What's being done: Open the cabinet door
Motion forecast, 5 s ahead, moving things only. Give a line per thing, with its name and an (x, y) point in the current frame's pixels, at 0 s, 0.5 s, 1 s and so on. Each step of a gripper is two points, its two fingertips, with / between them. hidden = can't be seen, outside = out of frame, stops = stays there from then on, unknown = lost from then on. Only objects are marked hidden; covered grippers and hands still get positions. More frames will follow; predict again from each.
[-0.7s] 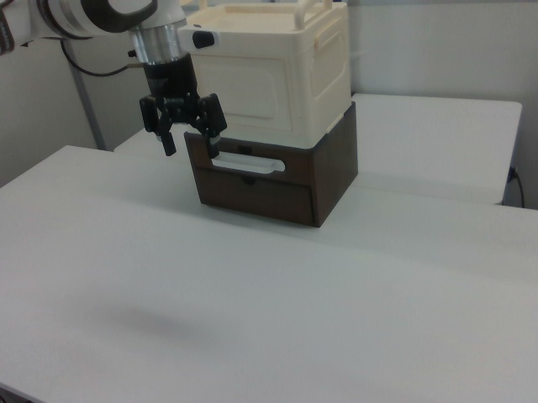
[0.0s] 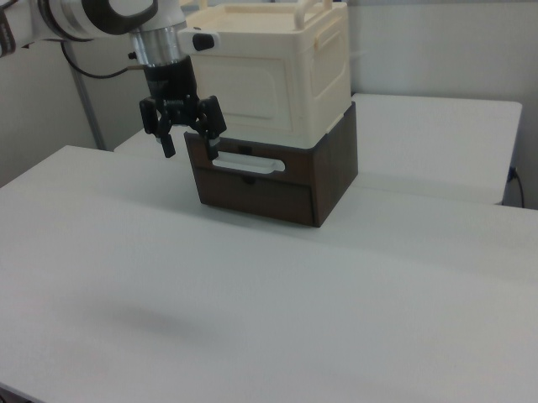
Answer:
cream cabinet door: (238, 94) (238, 94) (238, 94) (238, 94) (238, 94) (238, 94) (238, 94) (238, 94) (236, 95) (230, 99) (225, 102)
gripper: (213, 158)/(174, 157) (201, 158)/(162, 158) (196, 140)/(160, 141) (195, 106)/(162, 105) (212, 94)/(183, 90) (206, 88)/(177, 85) (205, 88)/(185, 87) (196, 91)/(188, 90) (188, 95)/(184, 94) (174, 117)/(152, 114) (160, 67)/(130, 63)

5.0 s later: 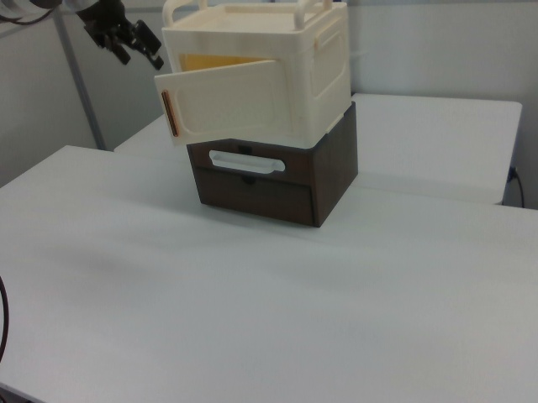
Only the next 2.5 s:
cream cabinet door: (224, 102) (238, 110) (252, 117) (265, 124) (263, 124) (260, 123)
gripper: (160, 66)/(130, 61) (176, 66)/(145, 61) (187, 88)/(157, 85) (180, 111)/(147, 111) (189, 143)/(157, 142) (186, 157)/(153, 152)

